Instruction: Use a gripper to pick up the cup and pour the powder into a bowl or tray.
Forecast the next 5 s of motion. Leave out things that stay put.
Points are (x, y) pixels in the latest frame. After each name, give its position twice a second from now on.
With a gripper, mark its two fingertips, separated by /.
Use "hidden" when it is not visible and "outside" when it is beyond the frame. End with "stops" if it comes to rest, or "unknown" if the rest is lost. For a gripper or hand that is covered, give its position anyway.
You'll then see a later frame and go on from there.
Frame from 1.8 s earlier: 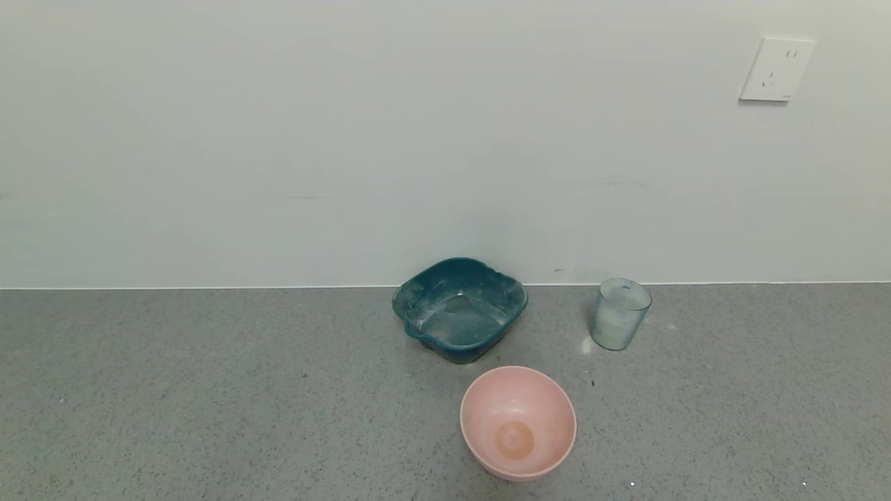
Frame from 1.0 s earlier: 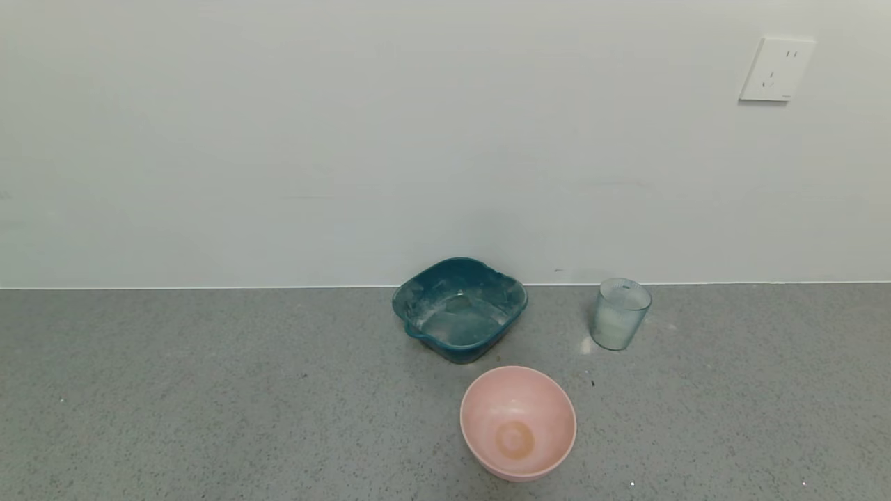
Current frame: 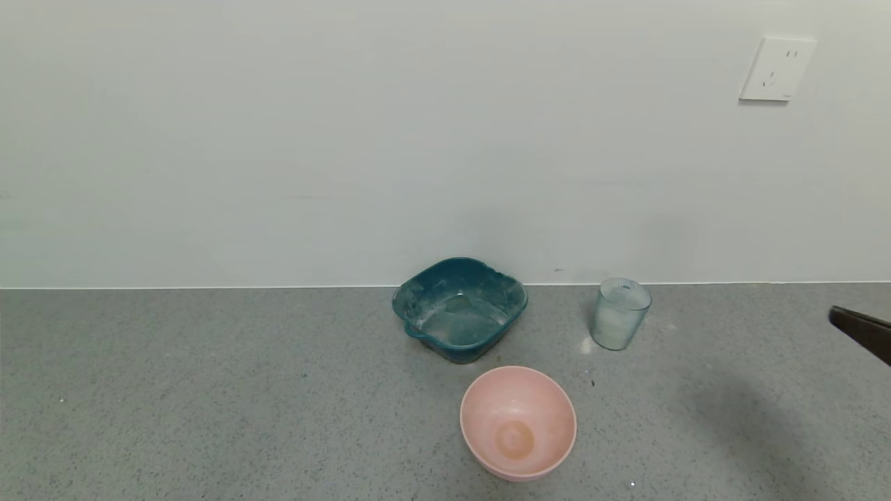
robot's right gripper: (839, 314)/outside (696, 340)/(762, 329) (632, 349)/(690, 340) (605, 346)/(658, 339) (599, 334)/(651, 328) (595, 320)/(645, 316) (592, 317)/(642, 314) (591, 316)/(641, 313) stops

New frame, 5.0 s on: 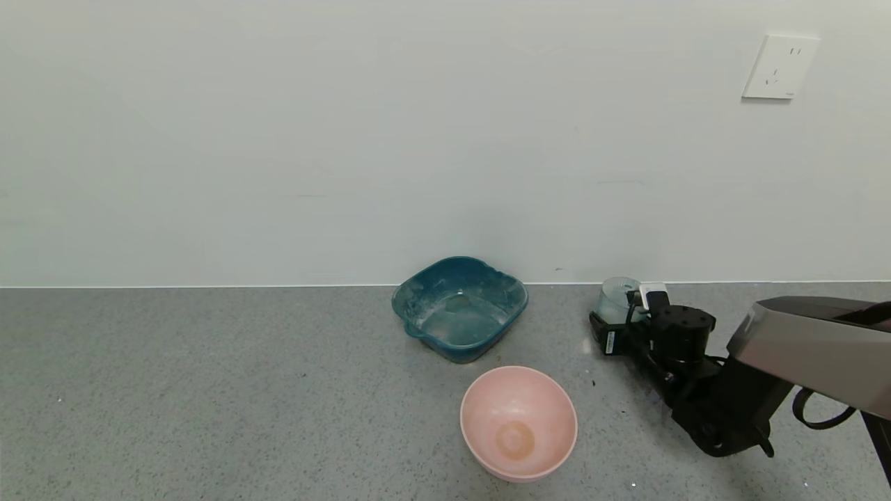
translucent blue cup: (621, 313) (621, 313) (622, 305) (623, 298) (610, 294) (597, 291) (589, 301) (580, 313) (574, 326) (571, 337) (571, 342)
robot's right gripper: (596, 315)/(634, 313) (596, 315)/(634, 314) (597, 313)/(635, 311) (600, 302)/(640, 297) (595, 303)/(636, 288) (585, 315)/(621, 285) (576, 332)/(607, 294) (584, 334)/(605, 291) (574, 342)/(588, 296) (581, 349)/(586, 302) (581, 352)/(580, 306)

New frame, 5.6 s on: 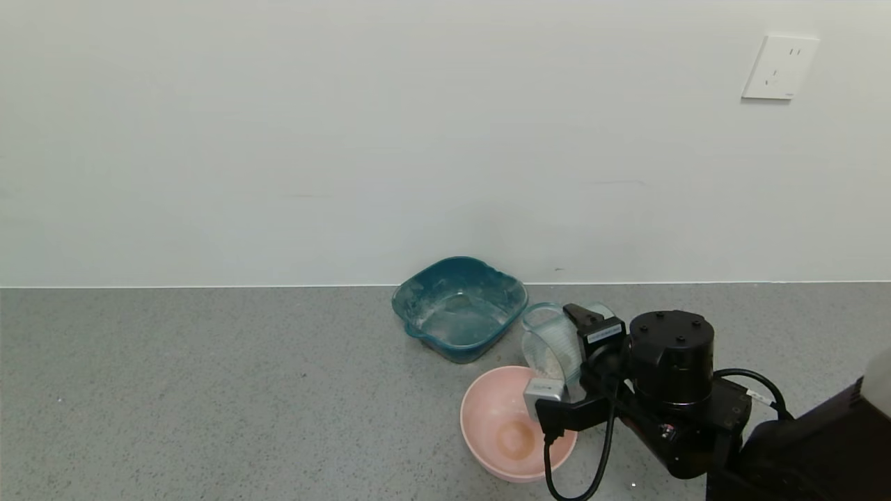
translucent blue cup: (572, 349) (572, 355) (565, 360) (565, 364) stops
robot's right gripper: (579, 353)/(571, 309) (580, 354)/(566, 311) (577, 356)/(560, 314) (576, 358)/(556, 318) stops

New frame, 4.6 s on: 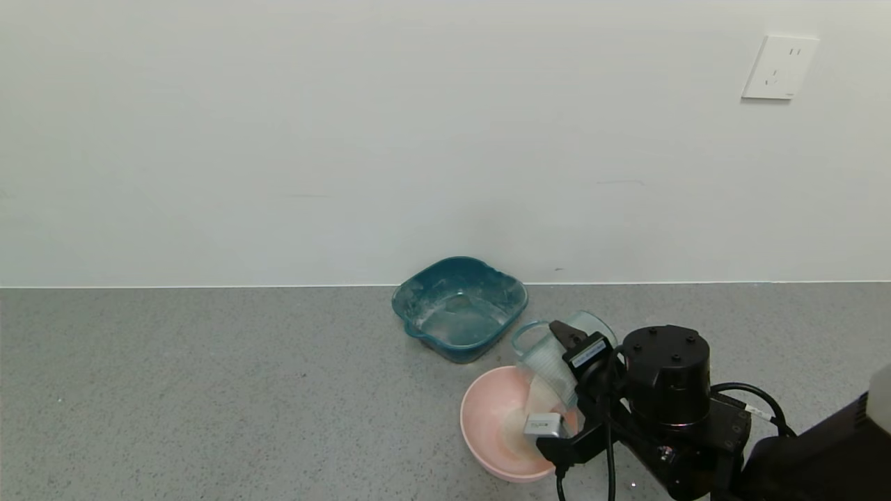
translucent blue cup: (567, 369) (569, 368) (578, 363) (584, 358) (591, 354) (598, 348) (615, 336) (632, 324) (646, 314) (644, 320) (642, 325)
robot's right gripper: (580, 364)/(557, 325) (580, 363)/(559, 323) (582, 361)/(568, 318) (569, 371)/(572, 322) (567, 369)/(590, 321) (592, 365)/(630, 326) (606, 352)/(657, 333) (621, 338)/(670, 333) (623, 317)/(668, 316) (622, 323)/(664, 322) (621, 326)/(664, 325)

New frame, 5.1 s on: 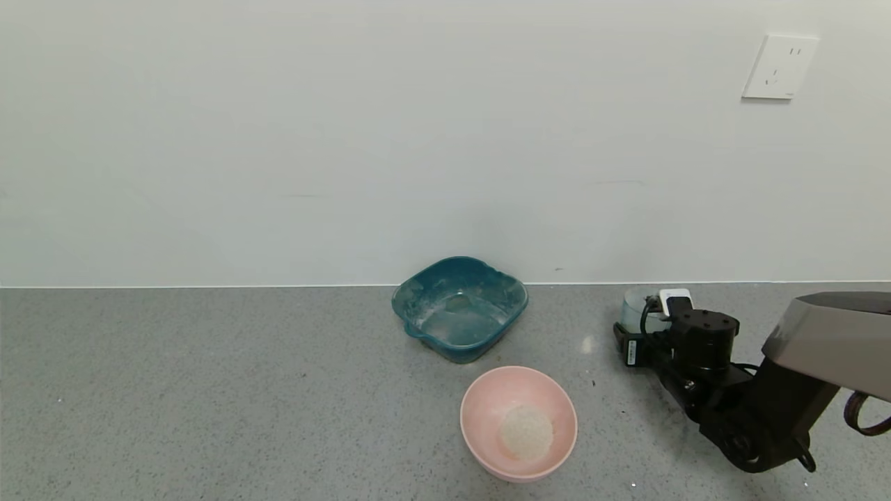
robot's right gripper: (622, 326)/(664, 326) (621, 328)/(664, 327) (617, 330)/(668, 329) (619, 345)/(672, 341) (650, 365)/(711, 356) (746, 406)/(825, 389) outside outside outside outside outside

